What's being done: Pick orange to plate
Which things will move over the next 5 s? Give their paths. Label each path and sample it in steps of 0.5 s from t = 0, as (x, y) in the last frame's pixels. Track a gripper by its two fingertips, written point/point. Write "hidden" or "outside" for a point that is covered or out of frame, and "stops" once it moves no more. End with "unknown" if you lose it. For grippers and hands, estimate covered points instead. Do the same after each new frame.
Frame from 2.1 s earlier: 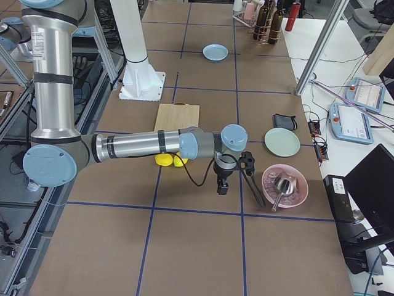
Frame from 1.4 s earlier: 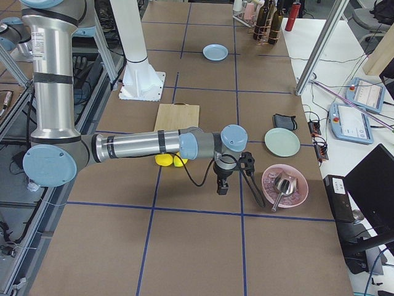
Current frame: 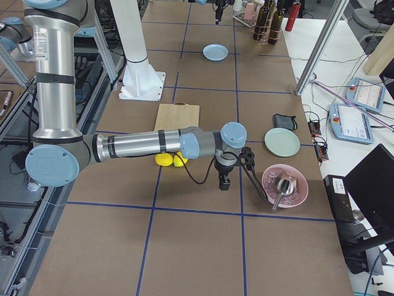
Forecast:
light blue plate: (215, 52) (215, 53) (215, 53) (215, 54) (214, 64) (214, 74) (213, 83) (214, 85) (214, 88) stops
robot's left gripper: (217, 24)/(215, 28) (214, 40)/(212, 44) (213, 44)/(212, 48) (213, 47)/(213, 48) (215, 47)/(215, 47) (212, 63)/(212, 63) (210, 77)/(210, 77) (212, 79)/(212, 79) (212, 78)/(213, 80) (212, 75)/(213, 78) (212, 74)/(213, 77)
robot's right gripper: (218, 168)/(221, 187) (217, 169)/(220, 188) (216, 170)/(219, 189) (216, 169)/(219, 188) (217, 166)/(221, 184) (217, 164)/(221, 182) (216, 163)/(220, 181) (216, 162)/(220, 181) (217, 157)/(222, 175) (220, 140)/(222, 156) (220, 128)/(221, 143)

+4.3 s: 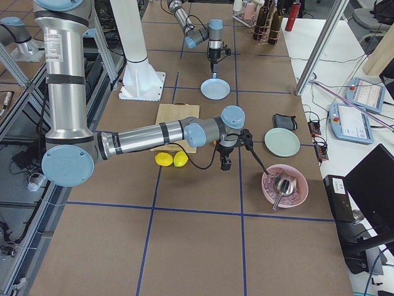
orange fruit: (220, 140) (220, 140) (220, 140) (220, 140) (220, 140) (220, 140) (220, 140) (220, 134) (218, 99) (217, 95) (216, 90)
robot's left gripper: (212, 76)/(213, 79) (212, 75)/(213, 77) (212, 74)/(213, 77) (212, 74)/(213, 76) (212, 72)/(214, 75) (212, 71)/(214, 74) (212, 71)/(213, 74) (213, 67)/(214, 69) (217, 40)/(218, 39) (222, 23)/(222, 23) (223, 18)/(222, 19)
robot's right gripper: (219, 148)/(222, 165) (221, 131)/(222, 147) (220, 128)/(221, 141) (219, 130)/(220, 144) (218, 131)/(220, 144) (219, 133)/(221, 145) (219, 134)/(221, 146) (219, 135)/(221, 145) (221, 109)/(220, 119) (215, 82)/(213, 91) (217, 82)/(214, 90)

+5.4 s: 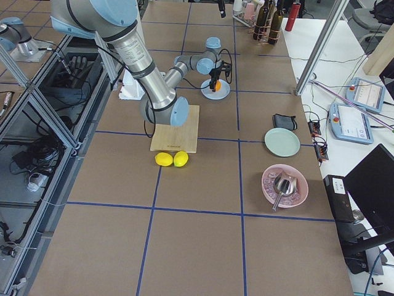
robot's left gripper: (223, 17)/(222, 18) (223, 17)/(222, 18) (223, 17)/(222, 18) (223, 17)/(222, 18) (223, 15)/(220, 18) (227, 4)/(221, 9) outside outside outside/(216, 0) stops
robot's right gripper: (216, 84)/(213, 92) (217, 85)/(214, 92) (217, 83)/(214, 92) (215, 74)/(211, 84) (216, 81)/(212, 93) (222, 118)/(222, 133) (221, 146)/(225, 164) (218, 155)/(221, 174) stops

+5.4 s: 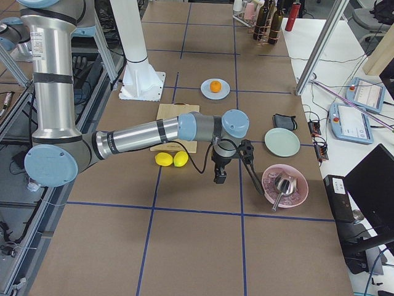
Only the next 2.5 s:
robot's right gripper: (214, 158)/(217, 177) (212, 169)/(214, 189) (205, 179)/(206, 200) stops

